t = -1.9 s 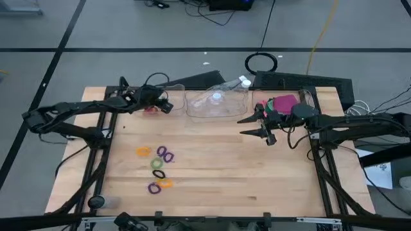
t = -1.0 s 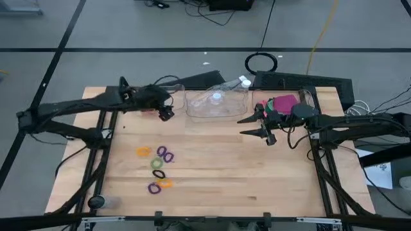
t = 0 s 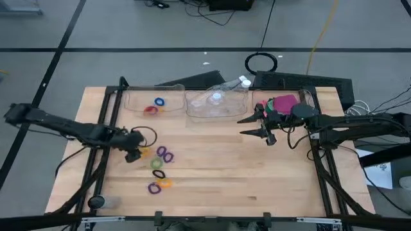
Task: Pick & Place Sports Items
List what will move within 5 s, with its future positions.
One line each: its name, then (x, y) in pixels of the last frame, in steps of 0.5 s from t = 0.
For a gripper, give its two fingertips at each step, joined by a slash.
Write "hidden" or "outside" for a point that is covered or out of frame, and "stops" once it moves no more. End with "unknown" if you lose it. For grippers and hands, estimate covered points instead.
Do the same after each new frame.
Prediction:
orange hair tie: (143, 151) (144, 151) (146, 152) (148, 153) (149, 152) (150, 152) (156, 140) (161, 117) (159, 98) (161, 96) (165, 97)
left gripper: (144, 156)/(147, 146) (144, 156)/(148, 147) (145, 155)/(148, 147) (145, 155)/(148, 148) (147, 153)/(149, 149) (148, 152)/(150, 150) (154, 138)/(155, 136) (159, 116)/(158, 114) (156, 98)/(154, 96) (159, 97)/(157, 95) (163, 98)/(161, 96)

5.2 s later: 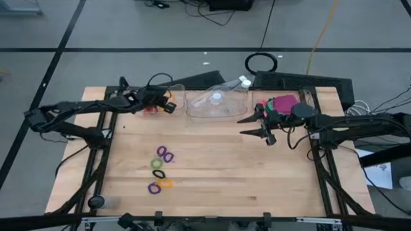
left gripper: (164, 99)/(162, 97) (166, 102)/(161, 96) (169, 104)/(162, 96) (172, 117)/(166, 107) (166, 144)/(167, 134) (163, 152)/(165, 143) (161, 154)/(163, 145) (161, 152)/(163, 145) (160, 150)/(162, 146) (160, 148)/(161, 146) (159, 147)/(161, 144)

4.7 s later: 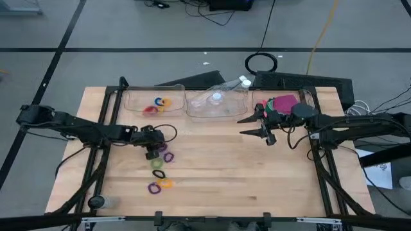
purple hair tie: (162, 147) (161, 146) (169, 137) (161, 114) (153, 97) (153, 96) (154, 98) stops
left gripper: (159, 148)/(161, 145) (159, 146)/(161, 144) (169, 137)/(170, 135) (163, 112)/(162, 109) (155, 94)/(153, 92) (153, 95)/(151, 93) (153, 98)/(150, 95) (158, 102)/(152, 97) (168, 109)/(164, 103) (179, 116)/(176, 109) (176, 132)/(176, 124)

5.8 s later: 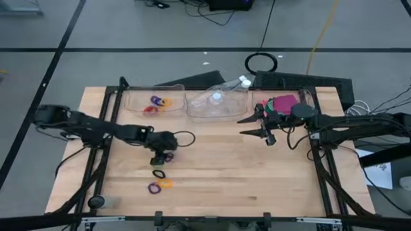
purple hair tie: (168, 157) (169, 155) (170, 153) (170, 151) (176, 136) (157, 102) (149, 99) (147, 100) (145, 102) stops
left gripper: (167, 160)/(170, 151) (168, 157)/(170, 150) (168, 153)/(170, 149) (169, 150)/(170, 148) (180, 133)/(179, 132) (158, 100)/(157, 98) (148, 97)/(146, 95) (146, 99)/(144, 97) (145, 101)/(143, 99) (147, 103)/(141, 98) (152, 119)/(147, 113)

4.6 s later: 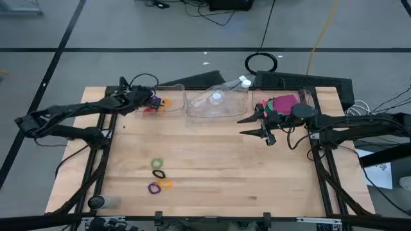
green hair tie: (157, 163) (157, 163) (157, 163) (157, 163) (157, 163) (157, 163) (157, 163) (158, 159) (170, 151) (165, 122) (164, 108)
left gripper: (148, 103)/(140, 98) (153, 123)/(149, 117) (157, 143)/(157, 137) (161, 162)/(163, 155) (156, 166)/(160, 157) (156, 165)/(159, 158) (156, 162)/(158, 158) (158, 158)/(159, 156) (171, 150)/(172, 147) (165, 119)/(164, 117) (164, 106)/(162, 104)

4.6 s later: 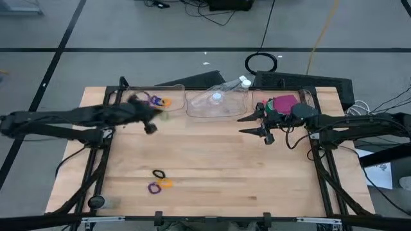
green hair tie: (163, 115) (164, 106) (164, 98) (167, 99) (169, 103) (170, 105) stops
left gripper: (163, 112)/(162, 110) (164, 104)/(162, 102) (164, 97)/(162, 95) (167, 98)/(165, 96) (169, 101)/(164, 96) (171, 102)/(165, 95) (174, 102)/(166, 94) (174, 109)/(167, 100) (169, 145)/(170, 134) (163, 170)/(169, 159) (159, 176)/(164, 167)

